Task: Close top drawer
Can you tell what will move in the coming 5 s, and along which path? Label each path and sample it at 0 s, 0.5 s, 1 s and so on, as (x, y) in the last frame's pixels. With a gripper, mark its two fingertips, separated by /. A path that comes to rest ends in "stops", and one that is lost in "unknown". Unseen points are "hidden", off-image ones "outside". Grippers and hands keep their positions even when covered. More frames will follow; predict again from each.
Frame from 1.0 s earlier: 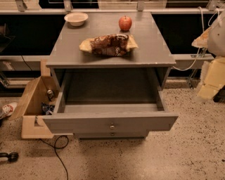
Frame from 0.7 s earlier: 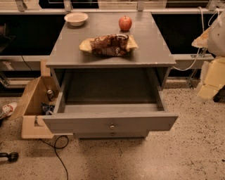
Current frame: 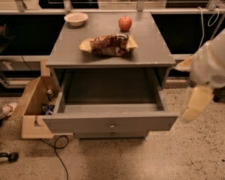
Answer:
gray drawer with metal knob: (111, 100) (111, 100) (111, 100) (111, 100) (111, 100) (111, 100) (111, 100) (111, 98) (111, 96) (111, 95) (111, 92)
robot gripper with yellow fingers: (175, 68)/(183, 120) (157, 96)/(164, 146) (152, 105)/(158, 155) (150, 114)/(158, 162) (148, 125)/(157, 164) (145, 134)/(150, 151) (142, 131)/(143, 134) (140, 126)/(142, 128) (138, 121)/(140, 123) (139, 118)/(140, 120) (140, 112)/(142, 114)

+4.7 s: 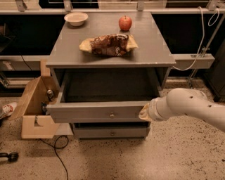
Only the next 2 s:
gray drawer with metal knob: (111, 94) (111, 91) (111, 88) (110, 84) (110, 81)
robot gripper with yellow fingers: (139, 116)/(141, 118) (141, 110)/(143, 112) (142, 105)/(144, 107) (143, 101)/(145, 103) (146, 96)/(147, 98)

